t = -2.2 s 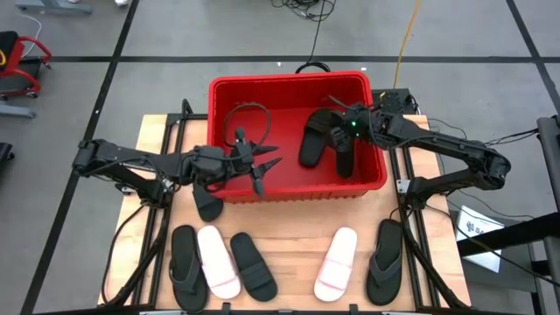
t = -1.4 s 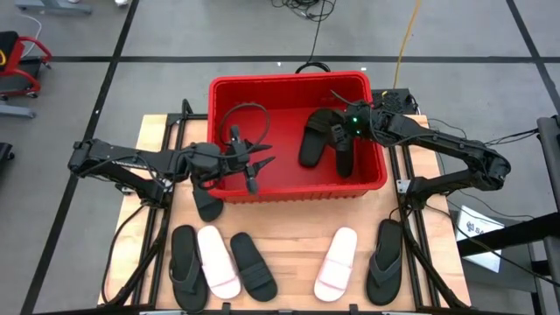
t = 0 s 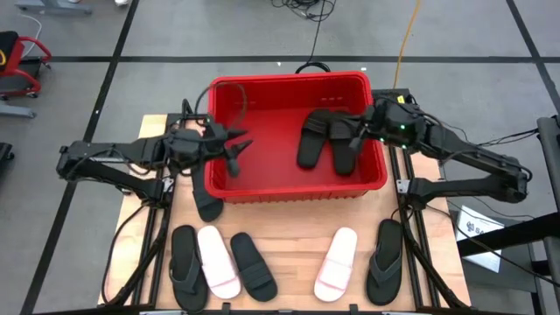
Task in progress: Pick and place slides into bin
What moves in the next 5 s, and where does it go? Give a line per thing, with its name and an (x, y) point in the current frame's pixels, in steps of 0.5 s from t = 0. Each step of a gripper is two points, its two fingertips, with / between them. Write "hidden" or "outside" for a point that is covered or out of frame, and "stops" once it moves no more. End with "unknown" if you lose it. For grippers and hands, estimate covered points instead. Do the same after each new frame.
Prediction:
robot's left gripper: (249, 129)/(254, 138) (271, 107)/(276, 116) (304, 112)/(306, 120) (286, 132)/(287, 141) (253, 180)/(256, 189) (222, 244)/(224, 255) (214, 274)/(216, 284) (214, 265)/(215, 274) (216, 260)/(218, 267) (216, 258)/(217, 265) (217, 265)/(219, 272)
robot's right gripper: (342, 118)/(343, 118) (354, 122)/(354, 122) (359, 125)/(359, 125) (358, 151)/(358, 151) (367, 176)/(367, 176) stops

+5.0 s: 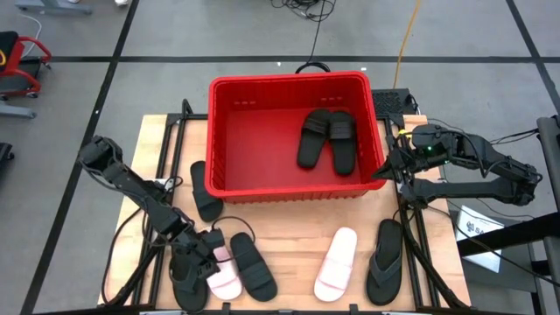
pink slide sandal: (220, 263) (220, 265) (220, 266) (221, 266) (226, 261) (230, 256) (235, 233) (242, 182) (247, 138) (244, 123) (255, 110)
robot's left gripper: (217, 265)/(219, 272) (216, 270)/(216, 273) (215, 273)/(215, 273) (217, 276)/(217, 276) (214, 273)/(214, 273) (218, 263)/(218, 263) (229, 244)/(229, 244) (243, 181)/(243, 181) (244, 146)/(244, 146) (238, 130)/(238, 130) (248, 122)/(248, 122)
robot's right gripper: (370, 178)/(370, 178) (370, 178)/(370, 178) (368, 174)/(368, 174) (367, 173)/(367, 173) (367, 173)/(367, 173) (366, 171)/(366, 171) (365, 170)/(365, 170) (352, 156)/(352, 156) (312, 130)/(312, 130) (290, 136)/(292, 123) (277, 139)/(279, 124)

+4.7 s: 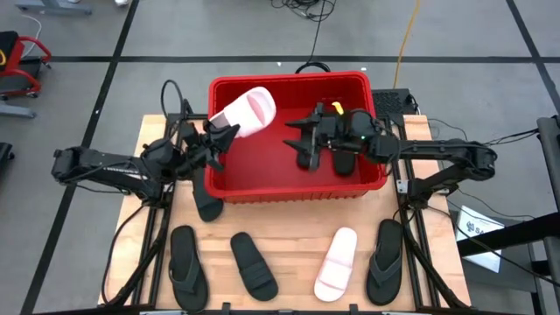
pink slide sandal: (242, 115) (263, 108) (275, 104) (277, 106) (279, 107) (281, 108) (286, 107) (284, 119) (277, 127) stops
robot's left gripper: (239, 126)/(239, 126) (258, 120)/(258, 120) (275, 121)/(275, 121) (275, 122)/(275, 122) (278, 125)/(278, 125) (277, 120)/(278, 123) (272, 125)/(276, 131) (247, 120)/(250, 127) stops
robot's right gripper: (284, 139)/(285, 124) (275, 139)/(277, 124) (275, 135)/(278, 120) (276, 131)/(280, 117) (277, 126)/(279, 119) (278, 123)/(279, 118) (287, 121)/(288, 116) (285, 129)/(287, 126) (276, 136)/(278, 134) (283, 136)/(285, 134) (280, 136)/(285, 133)

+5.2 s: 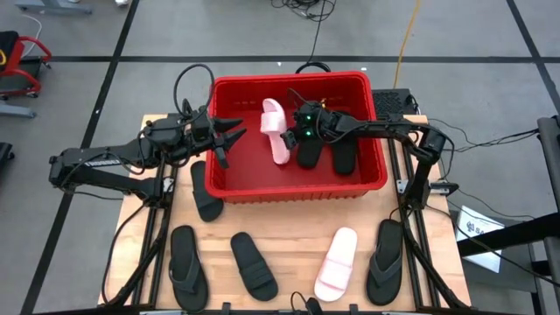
robot's left gripper: (243, 121)/(247, 129) (243, 123)/(247, 131) (254, 112)/(259, 119) (260, 128)/(263, 136) (266, 133)/(268, 140) (276, 131)/(278, 137) (274, 126)/(277, 133) (272, 119)/(275, 127) (280, 151)/(284, 160) (279, 176)/(282, 186) (277, 188)/(279, 198)
robot's right gripper: (280, 134)/(285, 131) (276, 134)/(281, 129) (297, 114)/(298, 114) (332, 123)/(332, 123) (338, 120)/(338, 119) (338, 119)/(338, 119) (341, 117)/(341, 117) (355, 129)/(355, 129) (375, 173)/(375, 173) (375, 213)/(375, 213) (374, 256)/(374, 256)

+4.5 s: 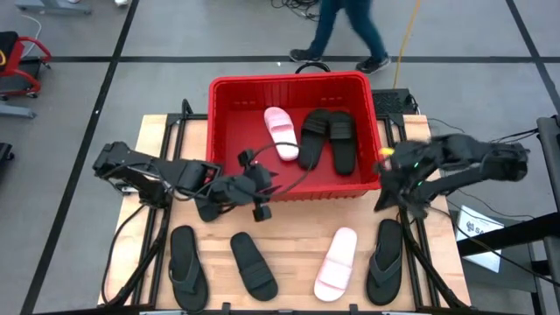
pink slide sandal: (336, 264) (336, 264) (336, 264) (336, 264) (336, 264) (336, 264) (335, 264) (334, 264) (331, 251) (322, 201) (328, 165)
robot's left gripper: (279, 176)/(282, 186) (277, 188)/(279, 198) (275, 199)/(277, 209) (275, 200)/(276, 211) (275, 200)/(276, 211) (276, 198)/(277, 208) (276, 199)/(277, 209) (276, 200)/(277, 211) (272, 212)/(273, 223) (270, 216)/(271, 227) (284, 177)/(289, 188)
robot's right gripper: (375, 213)/(375, 213) (374, 256)/(374, 256) (362, 270)/(361, 269) (357, 270)/(352, 263) (350, 269)/(346, 261) (345, 273)/(341, 266) (345, 280)/(342, 275) (341, 278)/(341, 277) (342, 269)/(342, 269) (326, 219)/(326, 219) (329, 177)/(329, 177)

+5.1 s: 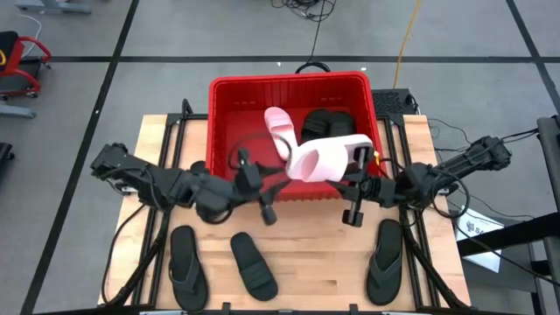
pink slide sandal: (329, 157) (336, 147) (339, 142) (337, 144) (337, 143) (337, 142) (337, 140) (331, 138) (307, 126) (283, 126) (263, 137)
robot's left gripper: (288, 166)/(293, 177) (295, 152)/(299, 164) (295, 154)/(300, 166) (298, 147)/(302, 158) (298, 144)/(302, 155) (300, 146)/(301, 147) (300, 145)/(300, 146) (297, 141)/(297, 141) (275, 125)/(275, 125) (255, 119)/(255, 119) (244, 135)/(244, 135)
robot's right gripper: (329, 177)/(329, 177) (335, 168)/(335, 167) (337, 160)/(337, 160) (334, 162)/(334, 162) (333, 162)/(333, 162) (332, 163)/(332, 162) (331, 161)/(332, 159) (323, 166)/(328, 154) (316, 164)/(323, 151) (313, 170)/(319, 157) (313, 171)/(318, 158)

